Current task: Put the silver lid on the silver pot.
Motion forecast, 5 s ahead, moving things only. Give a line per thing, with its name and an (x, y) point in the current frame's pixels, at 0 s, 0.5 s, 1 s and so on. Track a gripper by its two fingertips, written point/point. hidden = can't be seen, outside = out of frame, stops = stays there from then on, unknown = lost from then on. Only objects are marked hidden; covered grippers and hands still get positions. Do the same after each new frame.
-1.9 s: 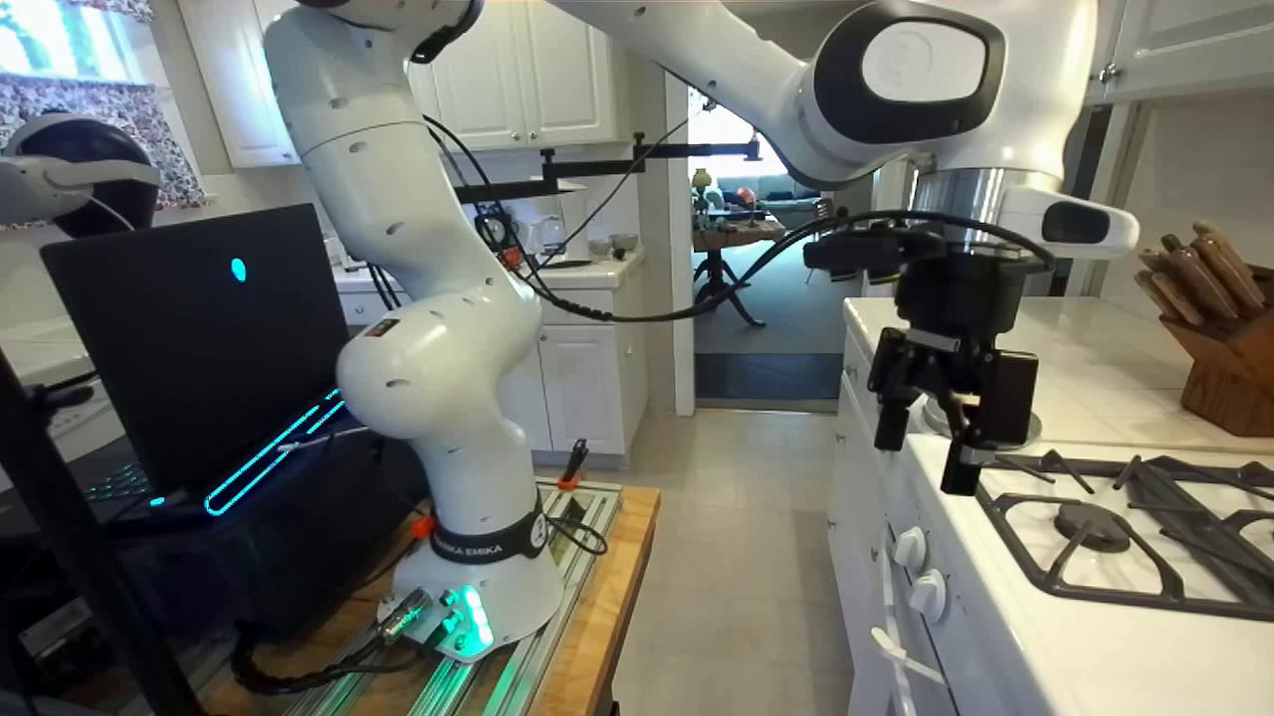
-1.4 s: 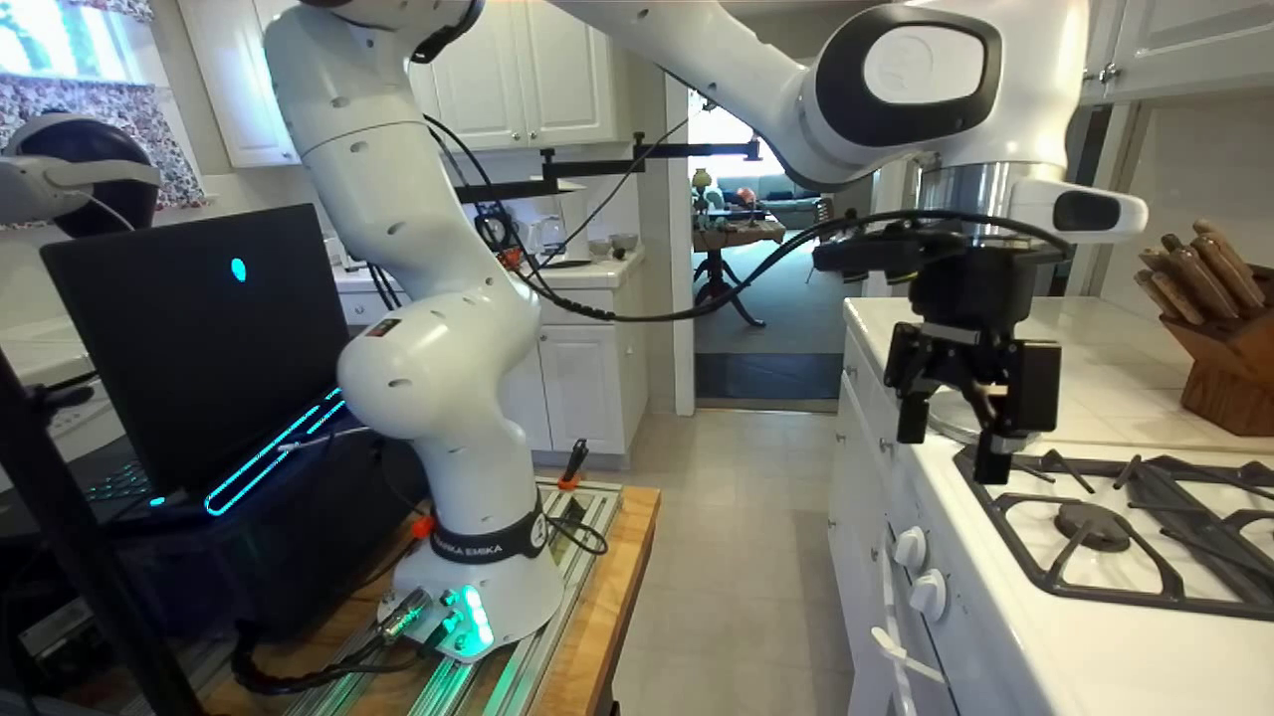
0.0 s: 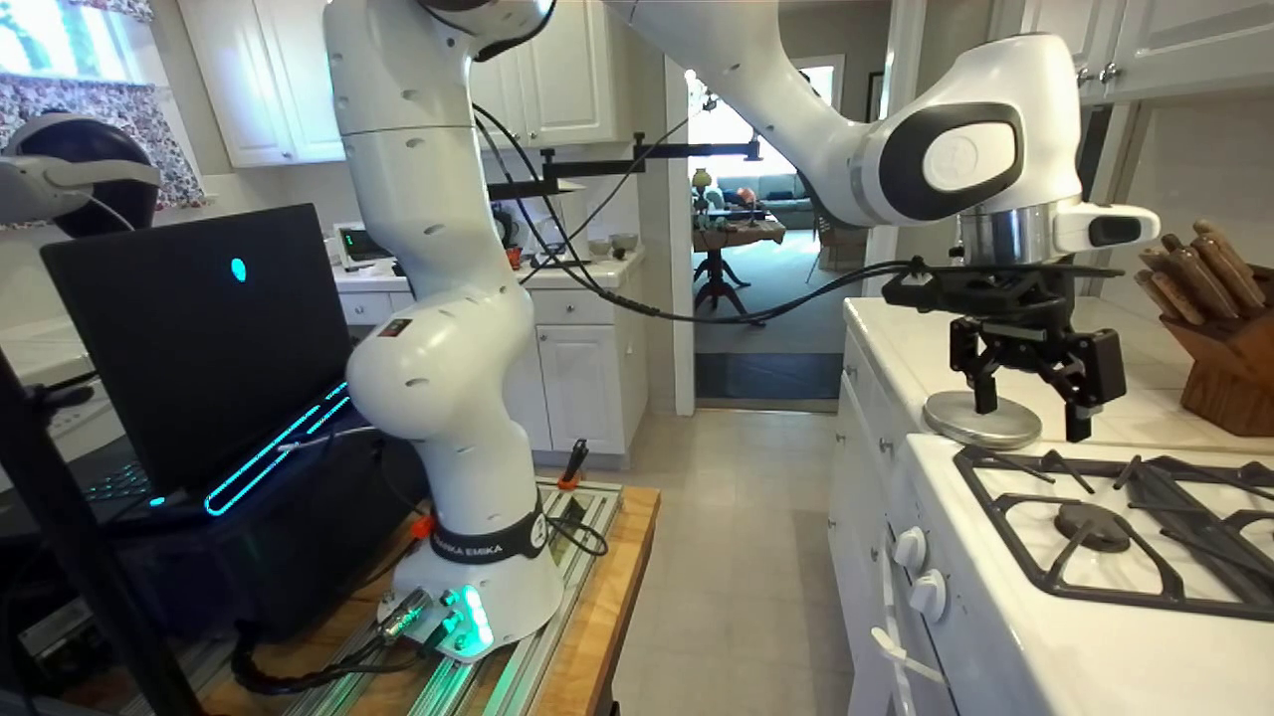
gripper: (1075, 437)/(991, 413) (1087, 416)/(1005, 392) (1062, 393)/(991, 370) (1062, 405)/(996, 379) (1038, 408)/(982, 381) (1025, 402)/(971, 377) (1034, 410)/(979, 386) (1028, 411)/(976, 387) (1005, 412)/(980, 399) (999, 410)/(987, 404) (1004, 412)/(989, 405)

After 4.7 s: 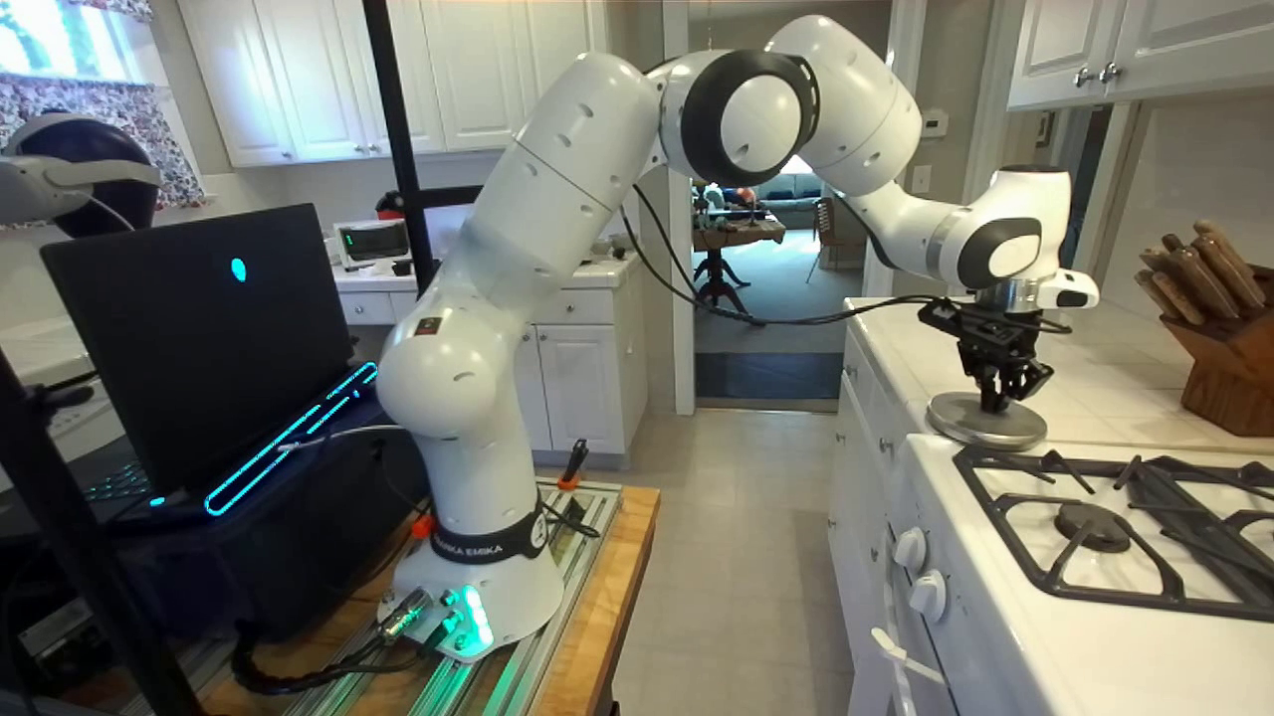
silver lid with black knob: (987, 420) (991, 422) (987, 420) (989, 420) (991, 420) (1022, 402) (1053, 385) (1078, 387) (1078, 392) (1103, 402) (1163, 418)
gripper: (1000, 410)/(988, 404) (1011, 415)/(985, 402) (1009, 418)/(982, 403) (1001, 414)/(989, 408) (1004, 414)/(992, 407) (1018, 395)/(1004, 389) (1058, 371)/(1044, 365) (1092, 377)/(1078, 370) (1089, 381)/(1074, 373) (1103, 388)/(1089, 380) (1183, 407)/(1168, 398)

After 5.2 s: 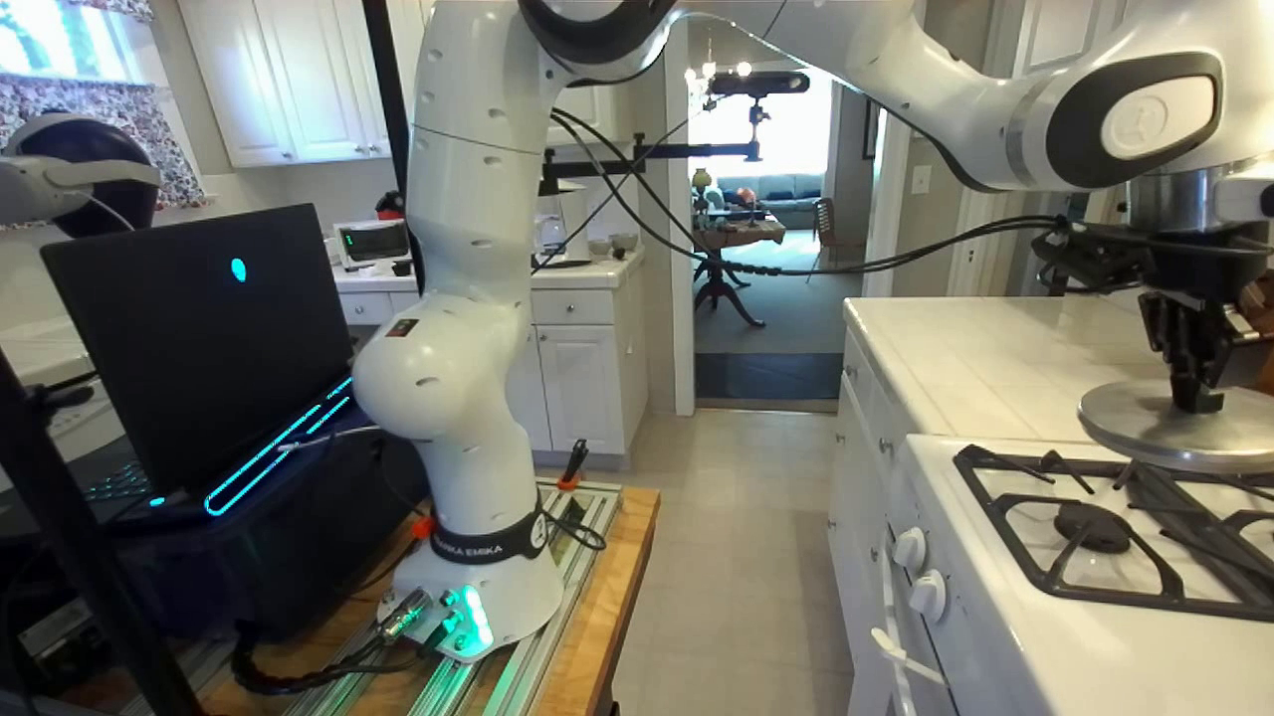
silver lid with black knob: (1190, 426) (1196, 441) (1196, 453) (1196, 466) (1210, 488) (1236, 518) (1262, 549) hidden hidden hidden hidden
gripper: (1206, 411)/(1191, 400) (1208, 428)/(1197, 416) (1211, 453)/(1204, 440) (1204, 454)/(1198, 440) (1263, 474)/(1258, 459) outside outside outside outside outside outside

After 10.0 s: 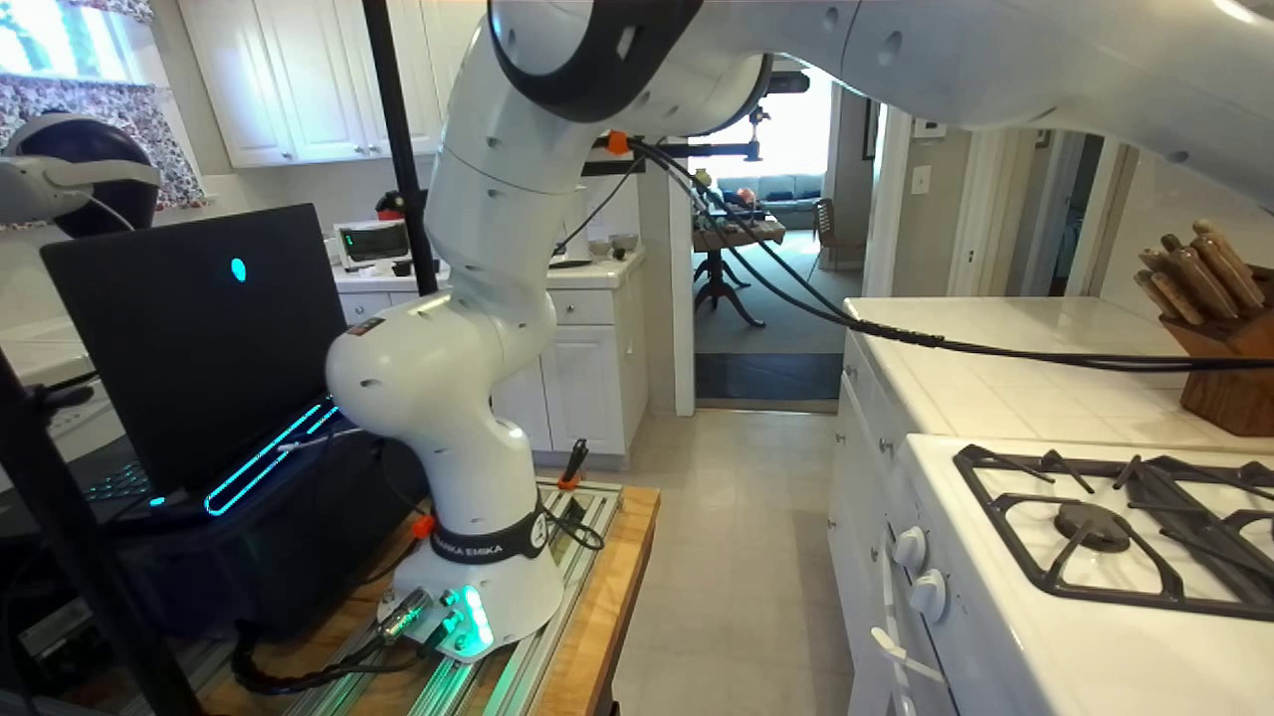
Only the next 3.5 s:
gripper: outside outside outside outside/(1225, 479) (1246, 516)/(1172, 443) (1207, 496)/(1135, 428) (1188, 492)/(1119, 425) (1185, 492)/(1117, 425)

